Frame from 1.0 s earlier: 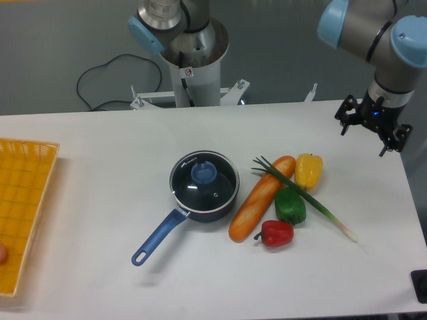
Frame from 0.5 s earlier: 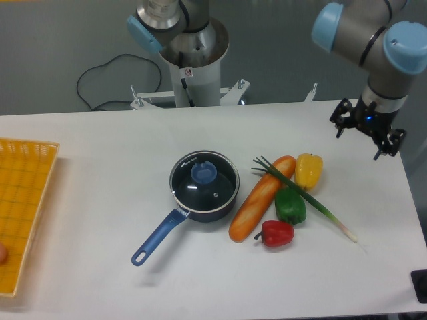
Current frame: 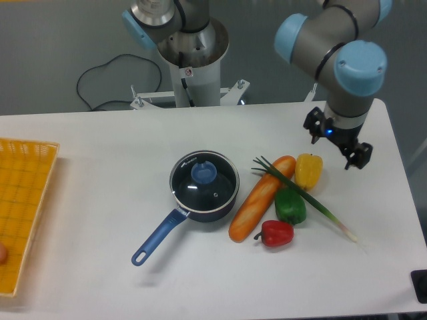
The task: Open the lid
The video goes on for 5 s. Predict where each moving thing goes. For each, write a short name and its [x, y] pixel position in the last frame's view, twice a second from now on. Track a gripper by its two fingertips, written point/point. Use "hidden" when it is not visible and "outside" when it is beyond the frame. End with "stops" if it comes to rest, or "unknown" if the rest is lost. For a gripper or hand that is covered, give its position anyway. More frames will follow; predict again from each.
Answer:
gripper: [347, 166]/[316, 142] [316, 173]/[287, 149] [287, 152]/[258, 130] [244, 142]/[216, 122] [236, 153]/[207, 134] [229, 164]/[199, 146] [223, 167]/[195, 149] [221, 171]/[193, 153] [221, 177]/[192, 159] [218, 181]/[188, 163] [217, 181]/[189, 164]

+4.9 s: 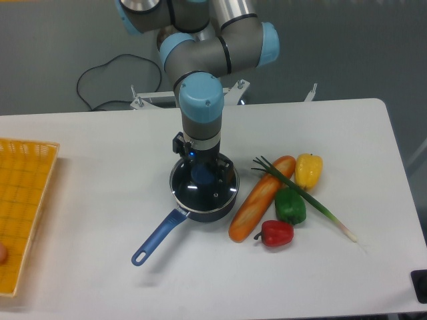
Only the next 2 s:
gripper: [217, 181]/[189, 164] [216, 181]/[191, 165] [214, 180]/[193, 167] [213, 179]/[197, 169] [216, 178]/[200, 169]

